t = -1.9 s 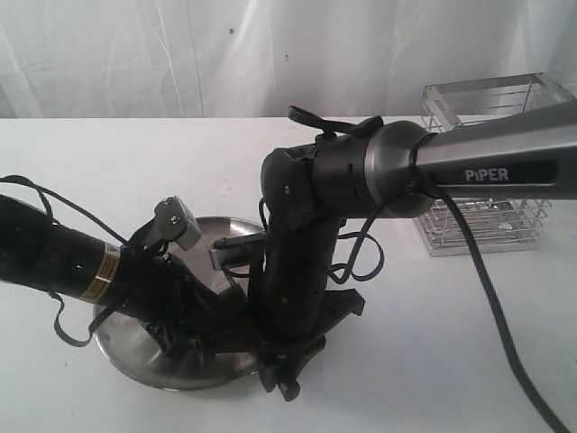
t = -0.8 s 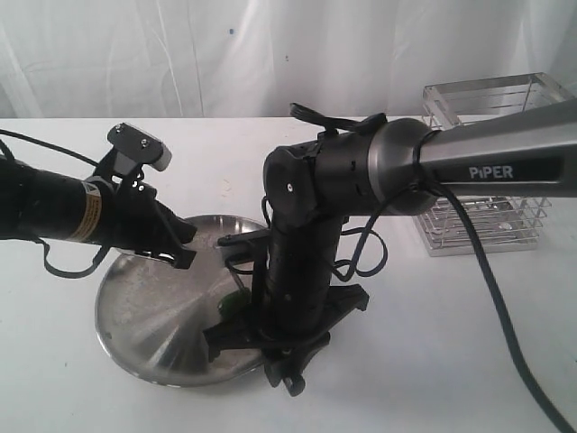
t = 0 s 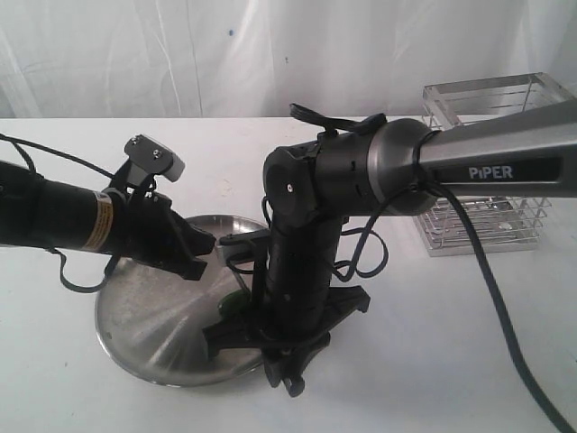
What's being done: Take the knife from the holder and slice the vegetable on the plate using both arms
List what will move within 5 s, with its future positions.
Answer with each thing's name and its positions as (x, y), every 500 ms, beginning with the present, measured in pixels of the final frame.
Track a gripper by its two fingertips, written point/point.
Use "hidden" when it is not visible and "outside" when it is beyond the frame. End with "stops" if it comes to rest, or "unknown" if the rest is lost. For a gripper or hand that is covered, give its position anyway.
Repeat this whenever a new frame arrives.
black-handled knife: (259, 318) (261, 324) (263, 328) (265, 331) (266, 339) (277, 357) (279, 368) (279, 373) (279, 366) (281, 353) (293, 312)
large cucumber piece: (237, 305) (240, 304) (240, 306) (241, 308) (237, 319) (239, 333) (238, 338) (233, 346) stops
robot's left gripper: (205, 242)/(207, 243) (221, 244)/(223, 246) (225, 252)/(227, 253) (232, 251)/(233, 252) (237, 269)/(239, 269) (252, 300)/(254, 301) (252, 305)/(254, 306) (253, 288)/(255, 289) (261, 236)/(263, 237) (227, 185)/(229, 187) (220, 246)/(221, 249)
robot's right gripper: (272, 376)/(288, 370) (274, 386)/(291, 381) (274, 396)/(291, 390) (276, 398)/(293, 392) (275, 406)/(291, 399) outside/(321, 424) outside/(323, 430) outside outside (309, 412)/(325, 402) (334, 347)/(348, 340)

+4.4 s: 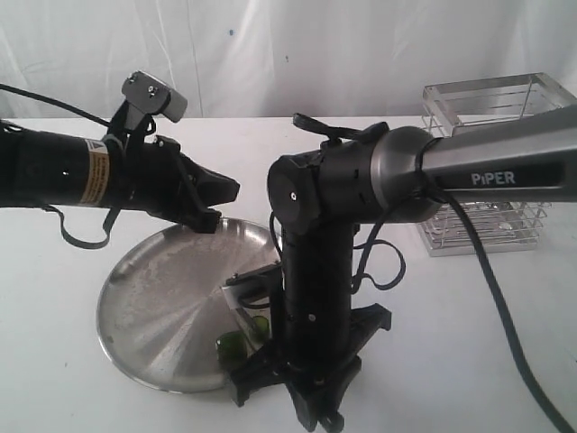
black-handled knife: (279, 361) (291, 320) (303, 279) (316, 238) (316, 238) (316, 238) (315, 238) (314, 238) (314, 239) (314, 241) (307, 261)
round steel plate: (200, 305) (202, 305) (203, 305) (205, 305) (205, 305) (205, 305) (204, 304) (205, 302) (210, 302) (215, 301) (216, 301)
large cucumber piece: (232, 346) (231, 346) (231, 345) (231, 345) (231, 345) (232, 338) (222, 320) (180, 285) (189, 288) (199, 292) (201, 290)
robot's left gripper: (230, 189)/(232, 190) (224, 221)/(225, 224) (197, 282)/(202, 328) (214, 308)/(218, 362) (218, 308)/(224, 358) (220, 323)/(223, 361) (221, 291)/(225, 312) (169, 270)/(173, 290) (177, 270)/(183, 290) (187, 269)/(195, 299) (176, 209)/(196, 252)
robot's right gripper: (308, 424)/(324, 414) (328, 363)/(343, 355) (344, 306)/(357, 301) (339, 297)/(352, 292) (339, 297)/(352, 292) (339, 297)/(352, 292) (339, 297)/(351, 292) (336, 296)/(349, 292) (335, 299)/(348, 295) (334, 299)/(347, 295) (336, 316)/(349, 312)

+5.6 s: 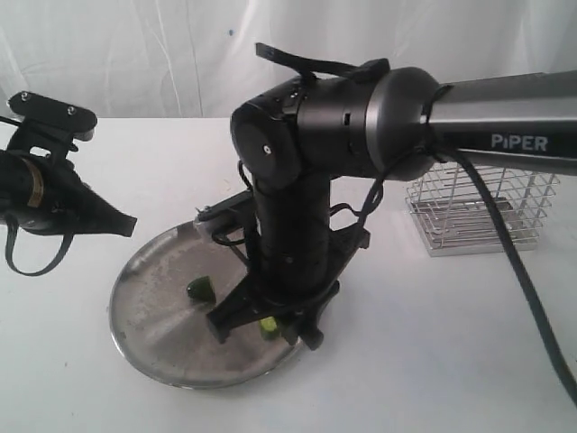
black-handled knife: (266, 288) (242, 300) (224, 308) (213, 310) (209, 312) (221, 332) (219, 336) (220, 337) (222, 336) (219, 339) (219, 340)
robot's left gripper: (84, 204)/(87, 205) (99, 195)/(103, 196) (136, 209)/(139, 210) (125, 218)/(128, 218) (111, 200)/(114, 199) (158, 216)/(160, 216) (170, 209)/(173, 209) (171, 217)/(173, 217) (174, 221)/(176, 221) (177, 225)/(180, 225) (178, 226)/(180, 226)
robot's right gripper: (291, 335)/(307, 324) (236, 361)/(254, 356) (210, 373)/(230, 369) (197, 366)/(217, 364) (185, 375)/(206, 374) (210, 389)/(230, 385) (205, 400)/(226, 396) (209, 397)/(229, 393) (213, 396)/(233, 393) (206, 403)/(227, 400) (210, 396)/(230, 393)

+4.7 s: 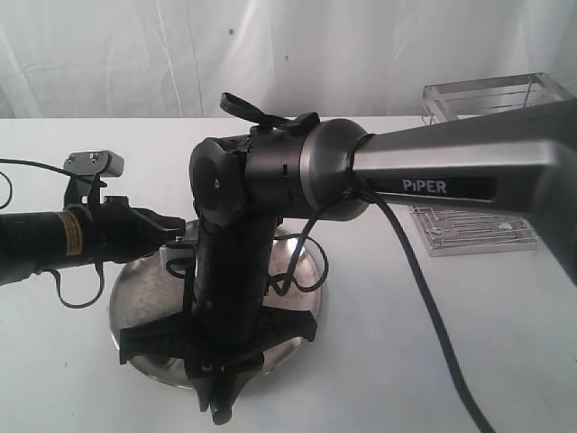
black-handled knife: (217, 340) (220, 340) (222, 339) (220, 338) (218, 345) (219, 348) (218, 347) (216, 345) (215, 344) (222, 358) (225, 363)
robot's left gripper: (178, 226)/(180, 226) (186, 221)/(188, 221) (195, 224)/(198, 225) (188, 231)/(190, 231) (188, 231)/(190, 231) (208, 243)/(210, 243) (208, 248)/(210, 248) (206, 246)/(208, 246) (187, 263)/(190, 262) (188, 267)/(190, 266) (195, 258)/(197, 257)
robot's right gripper: (204, 401)/(224, 398) (210, 395)/(230, 393) (212, 398)/(232, 395) (208, 402)/(228, 399) (205, 401)/(225, 399) (207, 406)/(227, 403) (207, 405)/(227, 402) (203, 403)/(222, 401) (202, 402)/(221, 400) (219, 427)/(239, 423) (223, 431)/(244, 428)

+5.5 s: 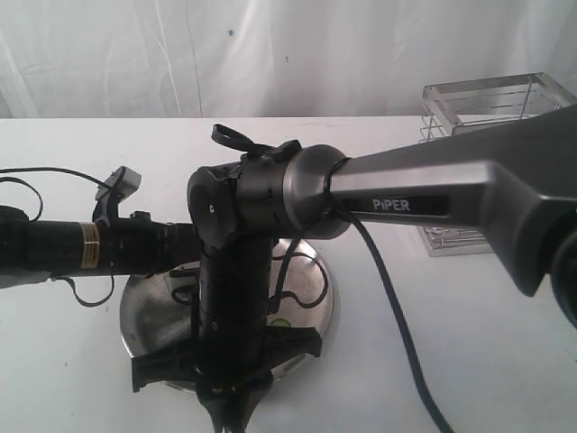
black-handled knife: (225, 361) (223, 356) (222, 355) (223, 357) (222, 374) hidden hidden hidden (227, 361) (228, 363) (231, 372)
robot's left gripper: (208, 249)/(210, 248) (198, 261)/(200, 261) (194, 264)/(196, 264) (206, 272)/(208, 271) (207, 288)/(209, 288) (197, 263)/(199, 263) (168, 235)/(170, 235) (181, 251)/(183, 251) (202, 260)/(204, 260) (206, 279)/(208, 278) (209, 294)/(211, 294)
robot's right gripper: (219, 426)/(238, 422) (215, 422)/(235, 418) (210, 415)/(230, 412) (211, 417)/(231, 413) outside outside outside (213, 424)/(233, 421) (213, 422)/(233, 419) (215, 424)/(235, 421) outside

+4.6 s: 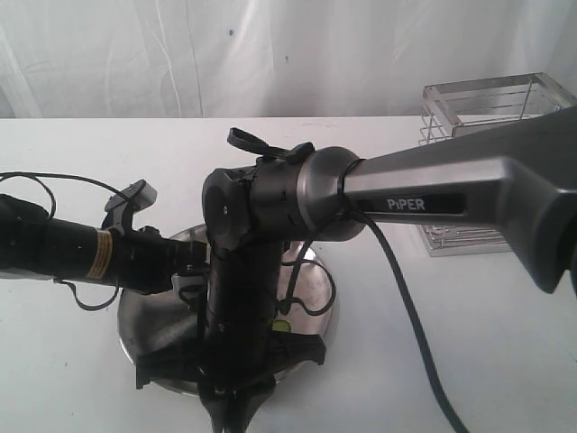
black-handled knife: (228, 364) (231, 373) hidden hidden hidden hidden hidden hidden hidden hidden (282, 353)
round steel plate: (226, 309) (231, 312) (234, 313) (234, 313) (235, 314) (238, 315) (244, 317) (249, 318) (253, 317) (257, 316) (263, 311)
round cucumber slice: (280, 331) (288, 333) (291, 334) (291, 334) (292, 334) (295, 335) (302, 339) (306, 345) (309, 342) (311, 340) hidden
robot's left gripper: (206, 281)/(208, 281) (209, 295)/(211, 294) (208, 284)/(210, 284) (201, 283)/(203, 283) (207, 266)/(209, 265) (213, 283)/(215, 282) (221, 284)/(223, 284) (195, 257)/(197, 256) (152, 226)/(154, 225) (161, 230)/(162, 229) (209, 253)/(211, 253)
robot's right gripper: (218, 428)/(238, 424) outside outside outside outside outside outside outside outside outside (296, 421)/(313, 413)

